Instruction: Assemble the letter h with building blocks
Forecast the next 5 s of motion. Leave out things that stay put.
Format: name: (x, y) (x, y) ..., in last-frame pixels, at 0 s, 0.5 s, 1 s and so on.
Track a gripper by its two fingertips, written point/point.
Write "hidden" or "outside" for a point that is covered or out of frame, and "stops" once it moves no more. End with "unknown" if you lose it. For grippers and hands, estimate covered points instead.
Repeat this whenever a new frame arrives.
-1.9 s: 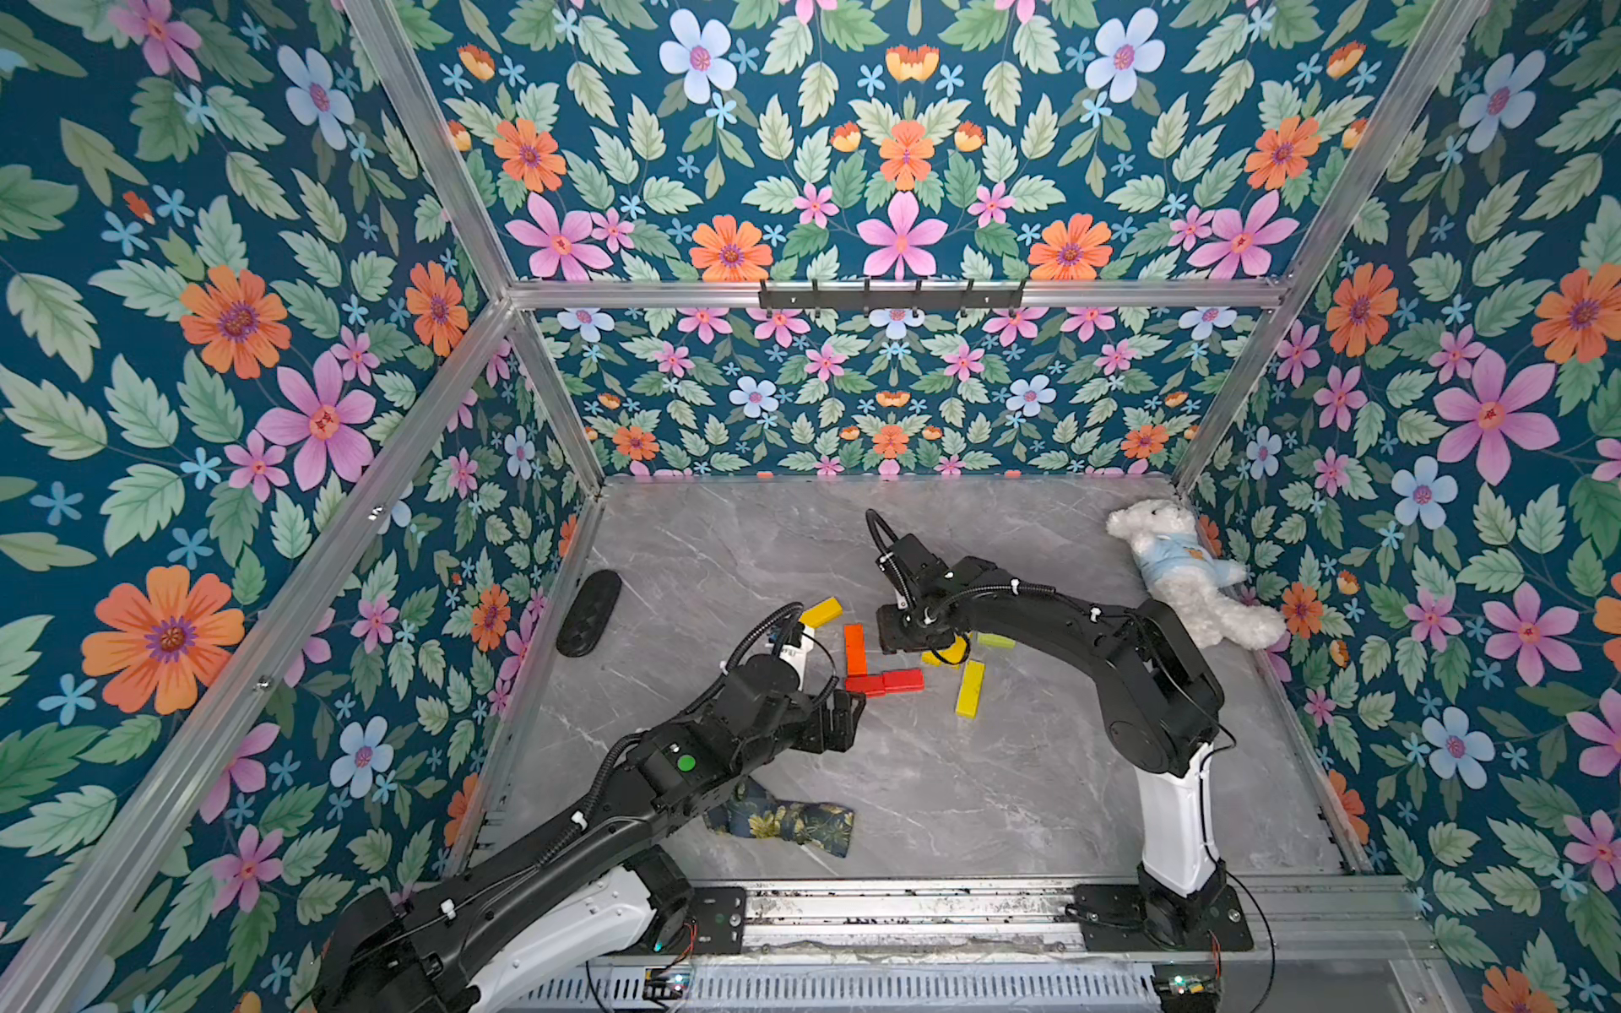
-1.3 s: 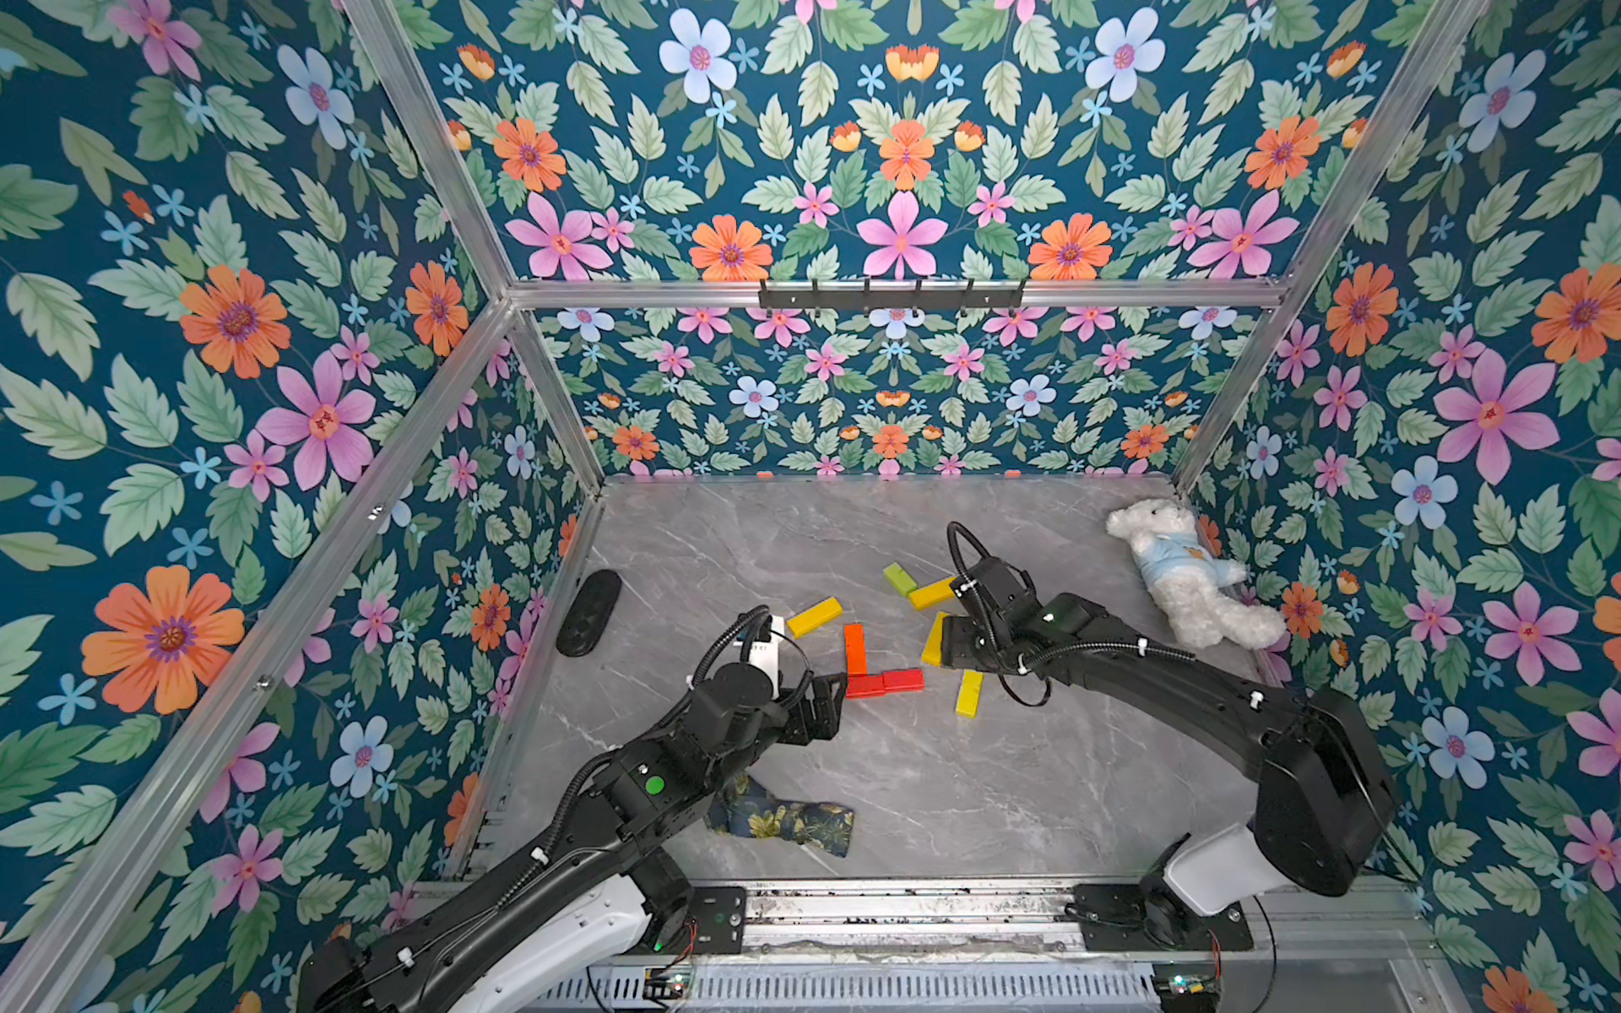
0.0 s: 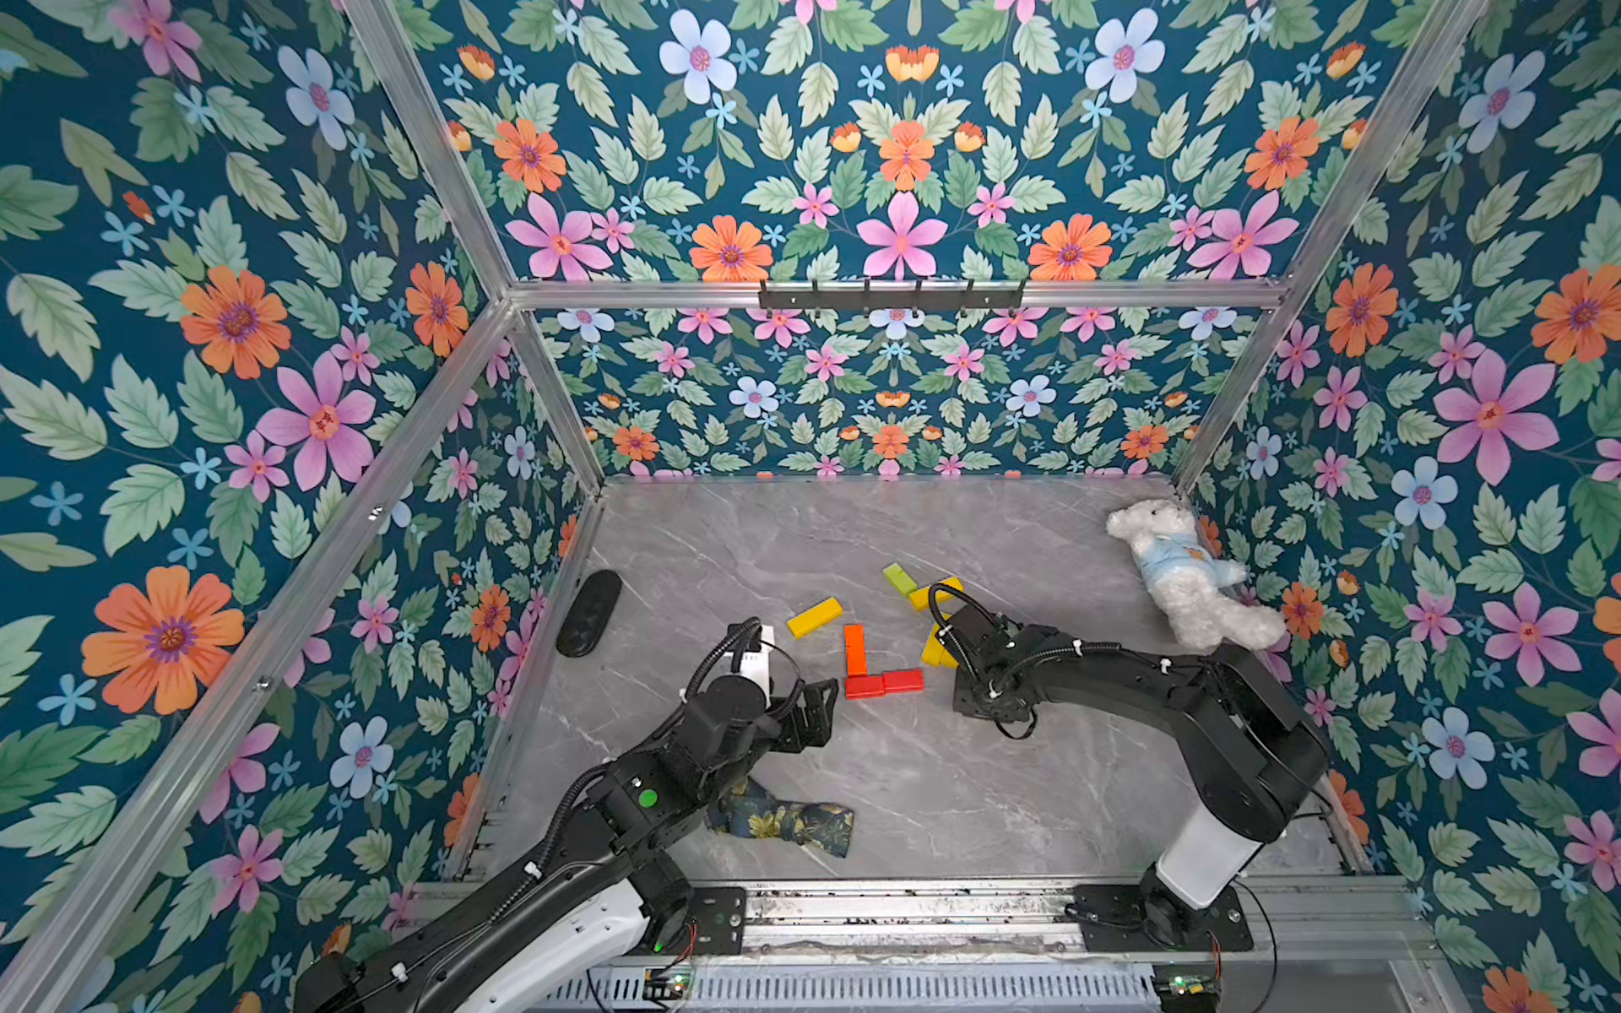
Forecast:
robot's left gripper: (775, 683)/(837, 685) (770, 677)/(831, 678) (731, 672)/(793, 665) (723, 674)/(784, 667) (711, 677)/(772, 668) stops
robot's right gripper: (973, 704)/(989, 706) (920, 731)/(938, 729) (857, 770)/(876, 767) (859, 763)/(877, 762) (854, 750)/(872, 749) (851, 747)/(869, 746) stops

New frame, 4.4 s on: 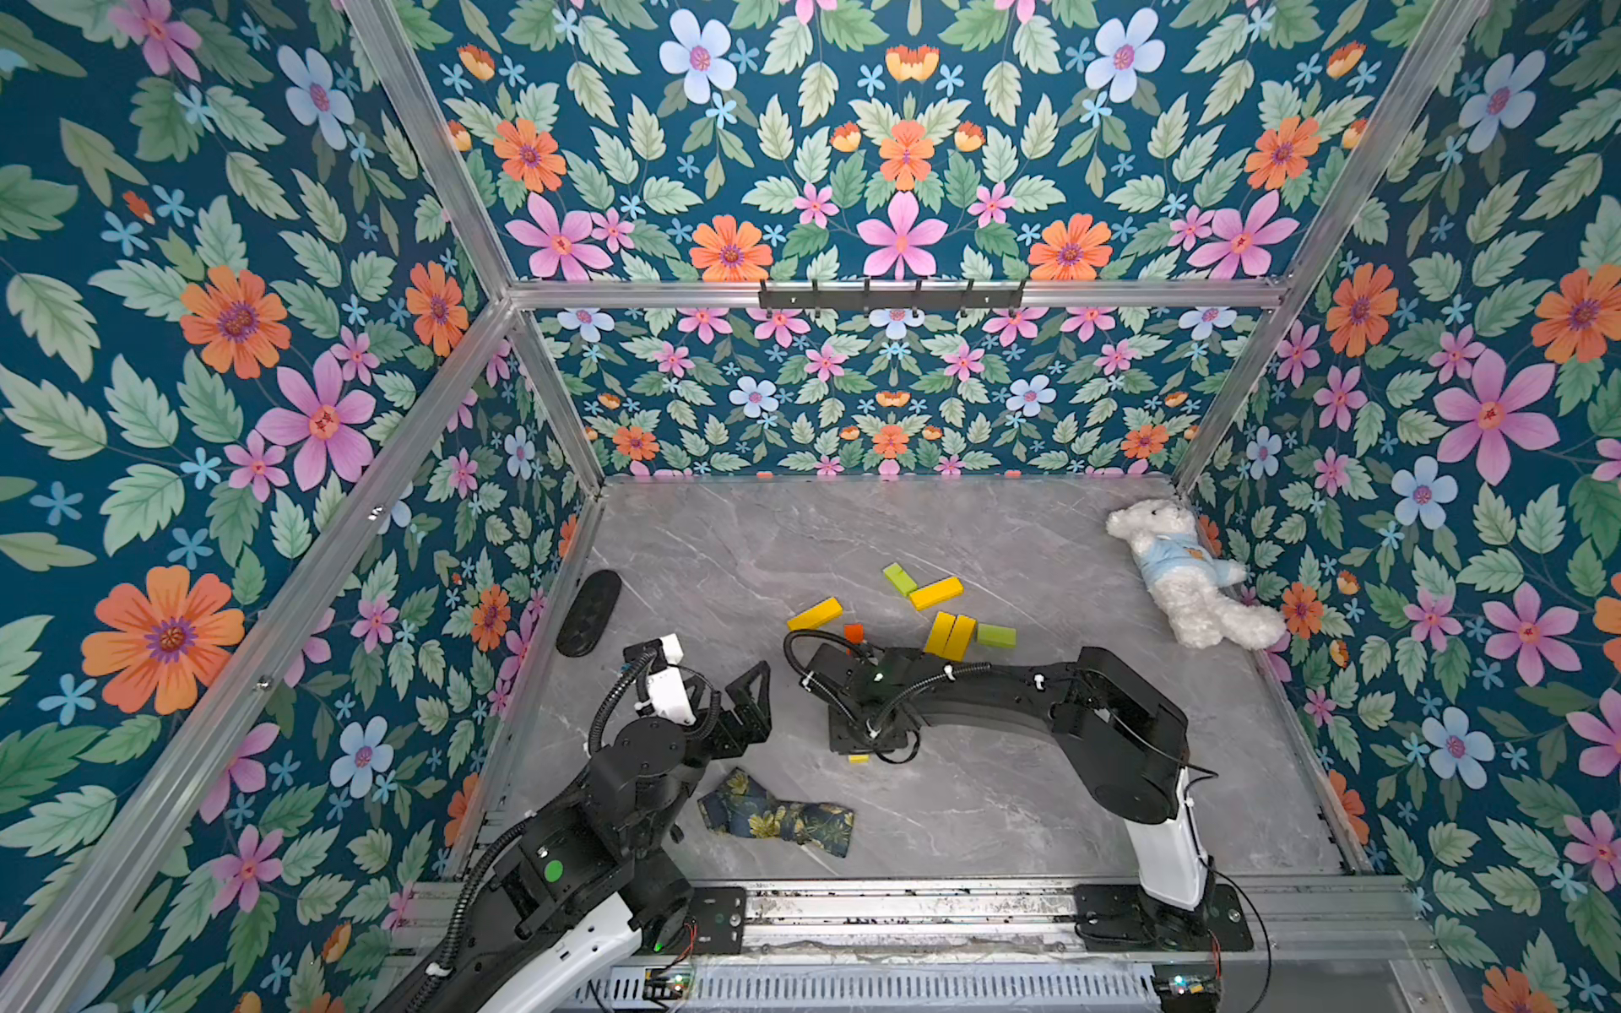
robot's left gripper: (706, 677)/(769, 668) (707, 677)/(770, 668) (707, 677)/(770, 668) (707, 677)/(770, 668) (708, 677)/(771, 668) (712, 675)/(776, 665) (772, 652)/(835, 642) (776, 611)/(834, 610) (768, 629)/(823, 631) (774, 612)/(815, 611) (777, 596)/(817, 595)
robot's right gripper: (848, 738)/(868, 737) (848, 737)/(867, 735) (850, 736)/(869, 735) (850, 734)/(870, 733) (845, 730)/(874, 729) (853, 673)/(893, 672) (953, 678)/(991, 684) (967, 699)/(1003, 704) (977, 694)/(1012, 699) stops

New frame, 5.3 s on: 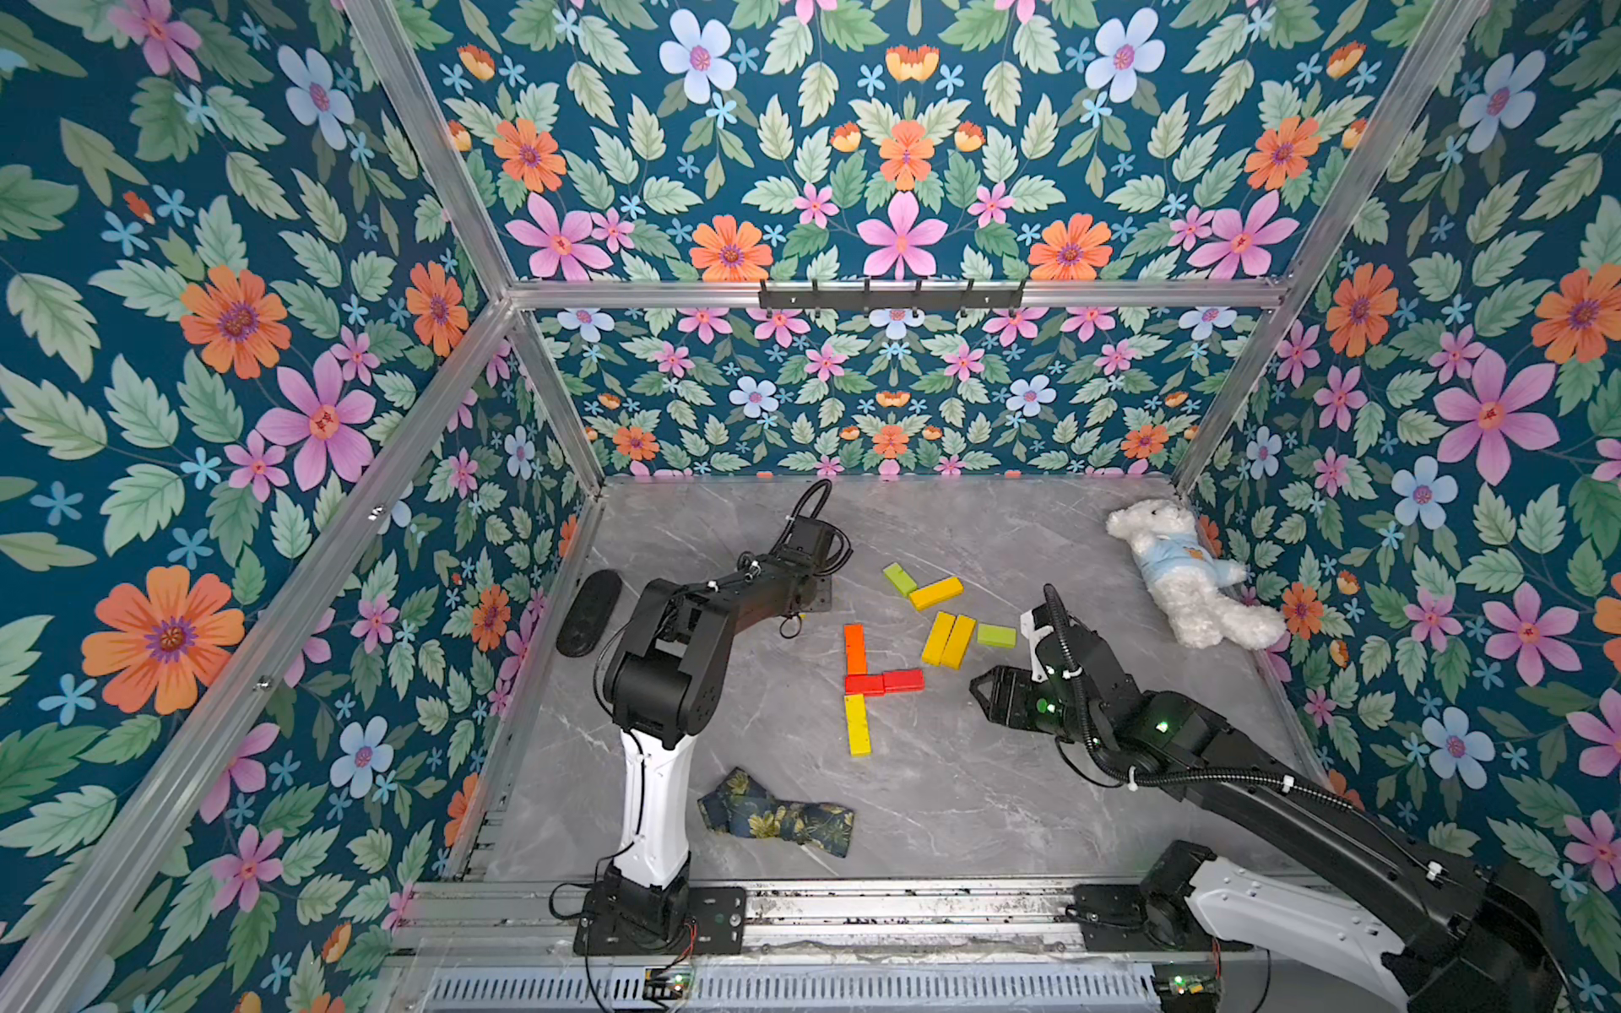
robot's left gripper: (788, 594)/(811, 594) (786, 596)/(802, 596) (831, 590)/(850, 589) (906, 692)/(927, 693) (923, 737)/(944, 740) (920, 742)/(967, 749) (894, 670)/(961, 674) (767, 666)/(840, 659) (746, 678)/(818, 669) stops
robot's right gripper: (970, 686)/(1005, 692) (970, 685)/(1005, 691) (984, 675)/(1019, 684) (1010, 671)/(1046, 680) (1033, 666)/(1069, 678) (1035, 666)/(1072, 678) (1013, 679)/(1050, 691) (943, 755)/(985, 758) (927, 754)/(963, 756) stops

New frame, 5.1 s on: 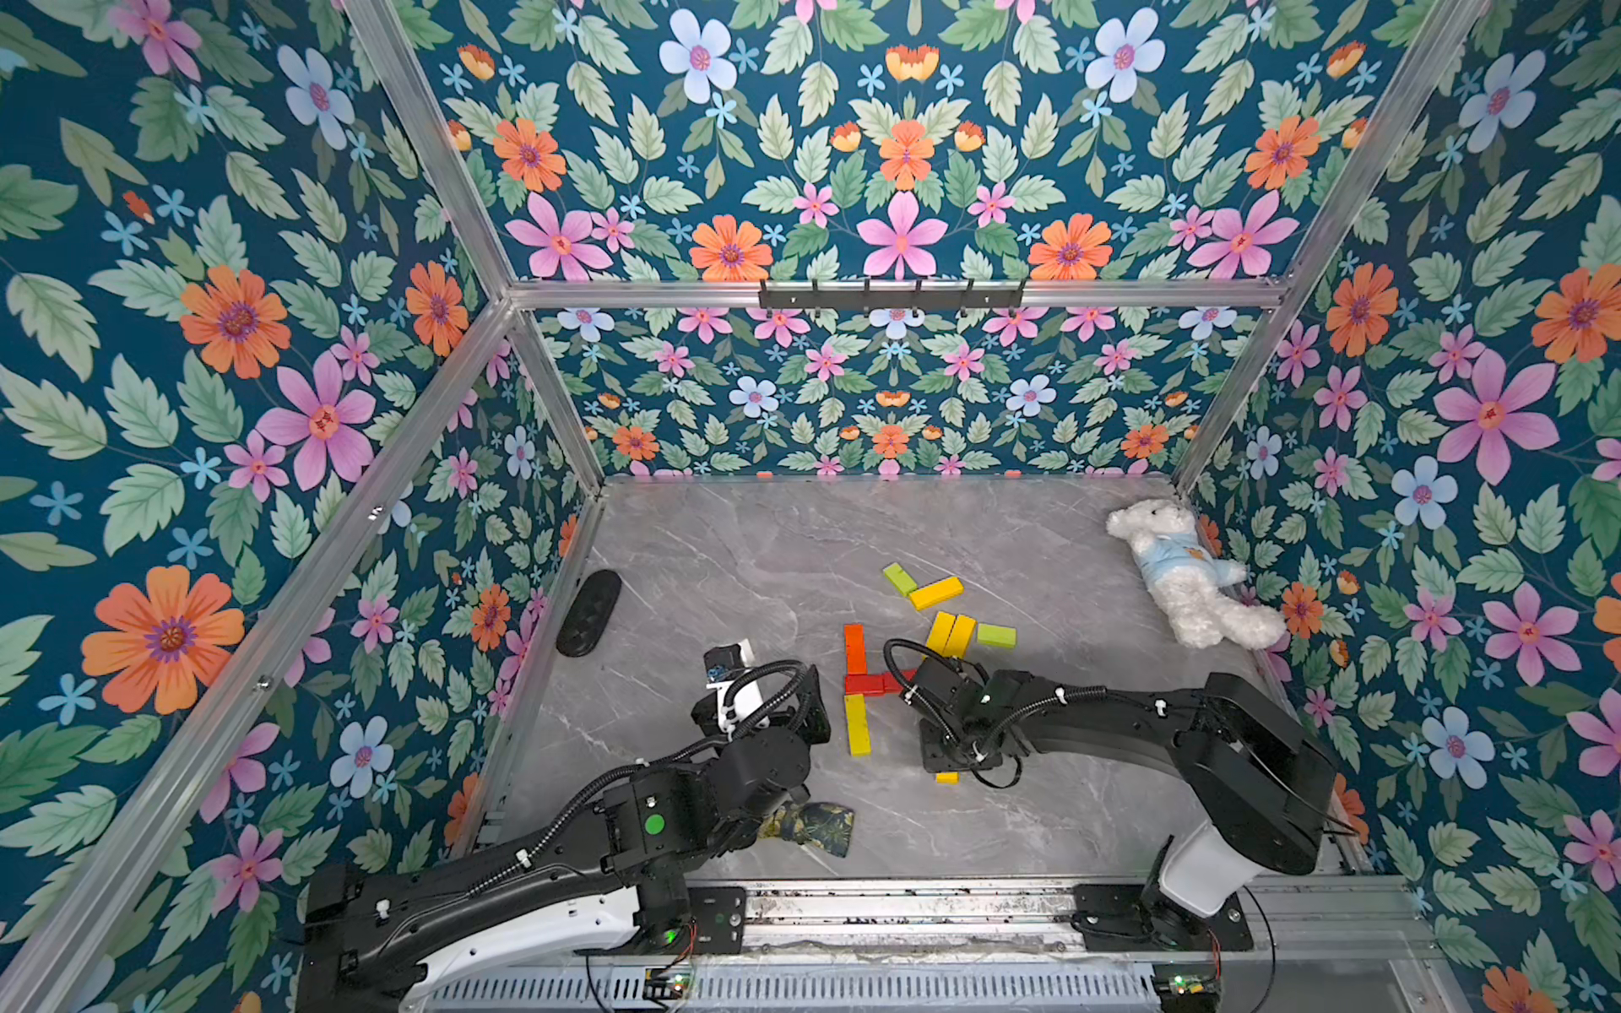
yellow block: (947, 750) (942, 742) (930, 734) (924, 727) stops
robot's right gripper: (930, 756)/(958, 754) (929, 745)/(947, 743) (913, 735)/(931, 733) (914, 730)/(932, 729) (911, 728)/(929, 727) (912, 727)/(930, 726) (912, 723)/(936, 720) (910, 721)/(940, 718) (924, 650)/(963, 652) (951, 612)/(985, 622) (943, 645)/(969, 654)

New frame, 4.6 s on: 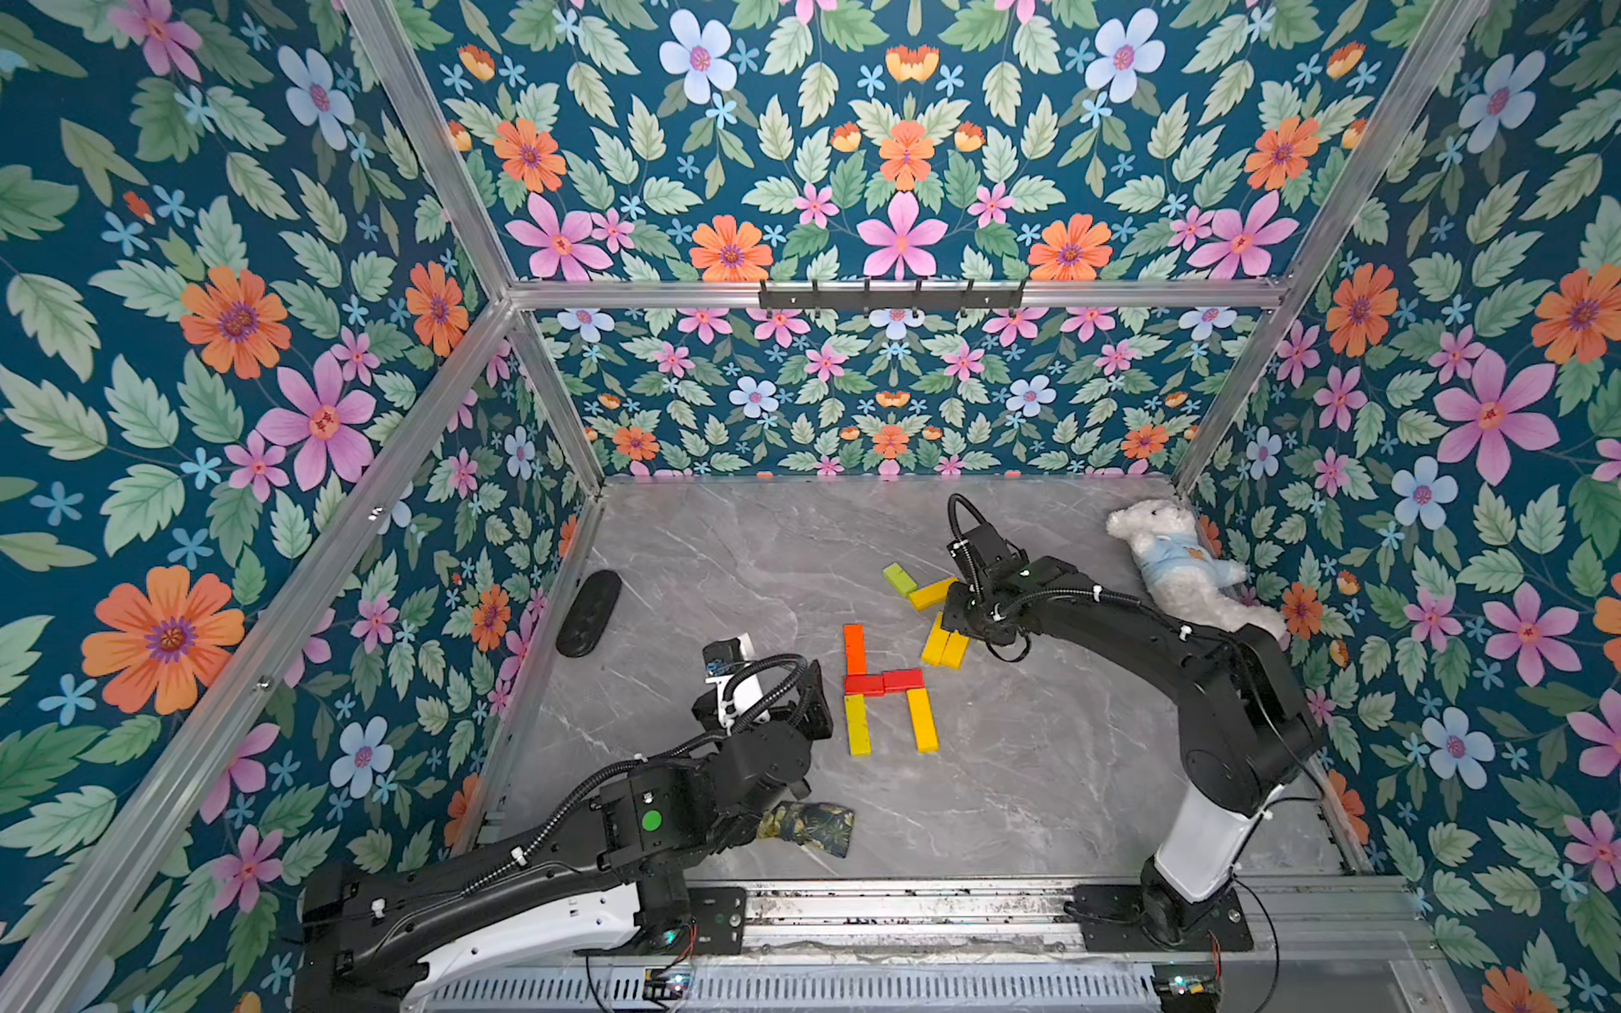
yellow block: (957, 641) (957, 641) hidden hidden (978, 637) (988, 642) (986, 673) (969, 654) stops
robot's right gripper: (947, 617)/(977, 626) (945, 650)/(971, 659) (944, 647)/(971, 656) (962, 644)/(991, 652) (972, 633)/(987, 635) (978, 634)/(995, 634) (974, 672)/(992, 672) (963, 653)/(980, 653) stops

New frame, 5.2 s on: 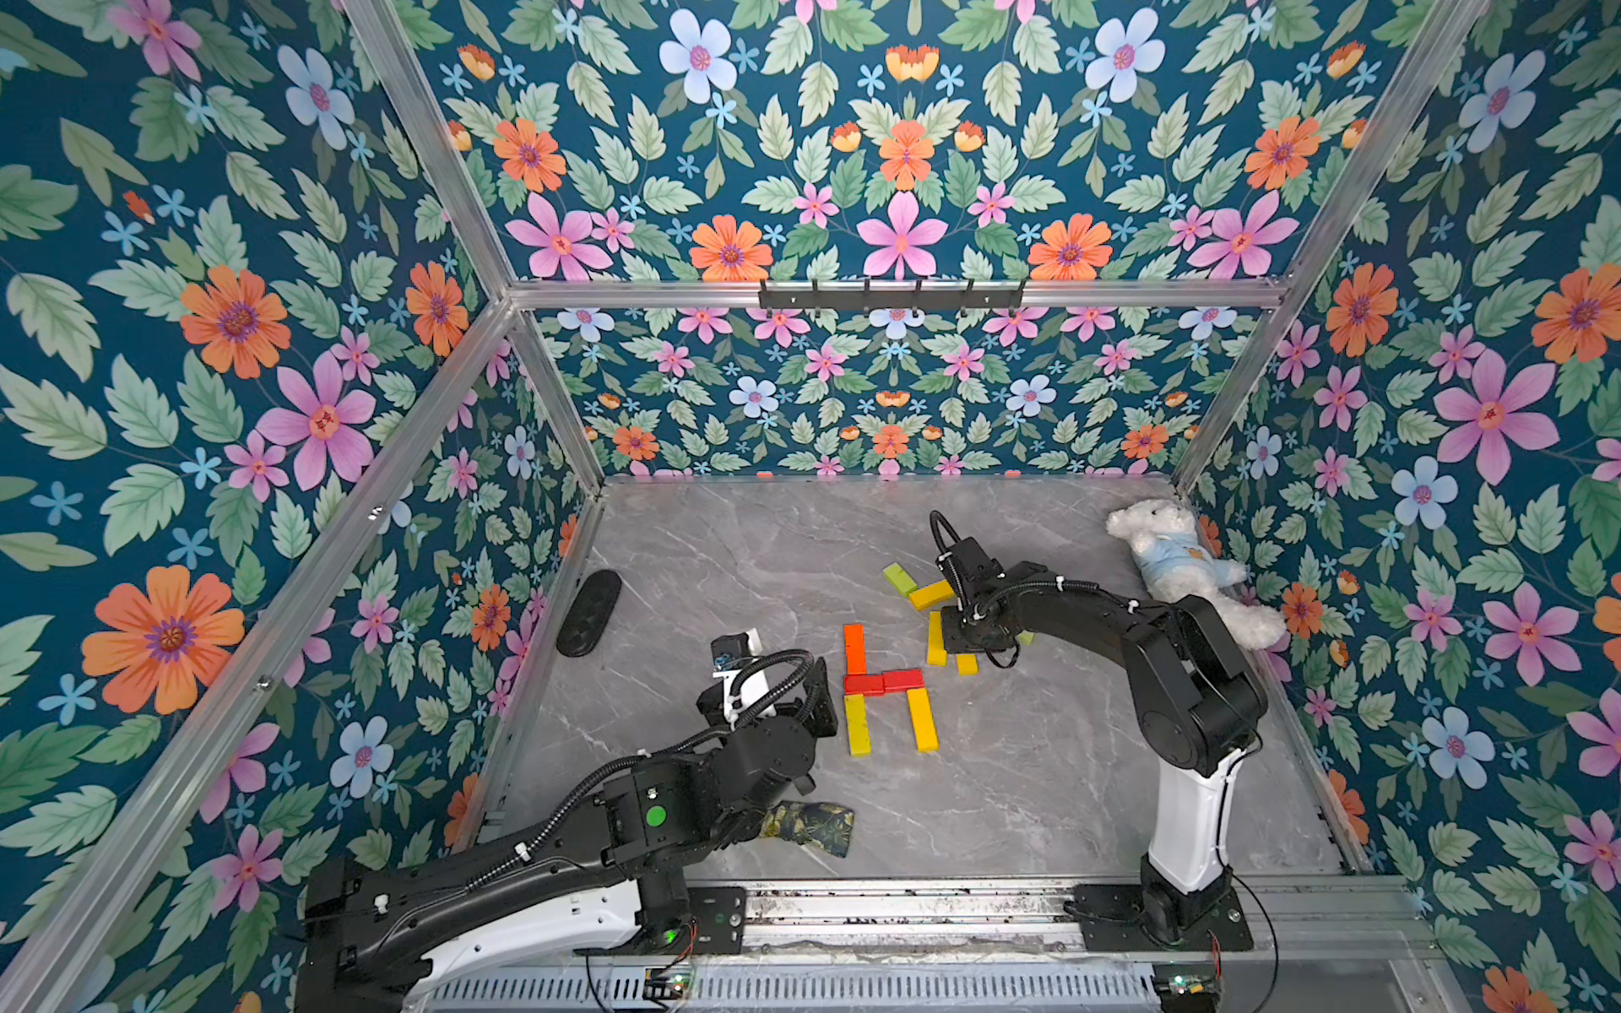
robot's left gripper: (749, 671)/(823, 664) (751, 671)/(824, 665) (747, 673)/(820, 666) (745, 673)/(818, 666) (745, 673)/(818, 666) (745, 673)/(818, 666) (745, 670)/(819, 663) (745, 669)/(819, 661) (746, 668)/(820, 661) (760, 668)/(833, 666) (792, 672)/(864, 678)
robot's right gripper: (952, 641)/(977, 641) (925, 627)/(954, 627) (920, 635)/(947, 637) (922, 642)/(949, 644) (909, 636)/(936, 638) (893, 588)/(927, 586) (889, 583)/(917, 577) (894, 579)/(907, 576) (902, 543)/(919, 540) (972, 688)/(991, 685) (992, 748)/(1011, 746)

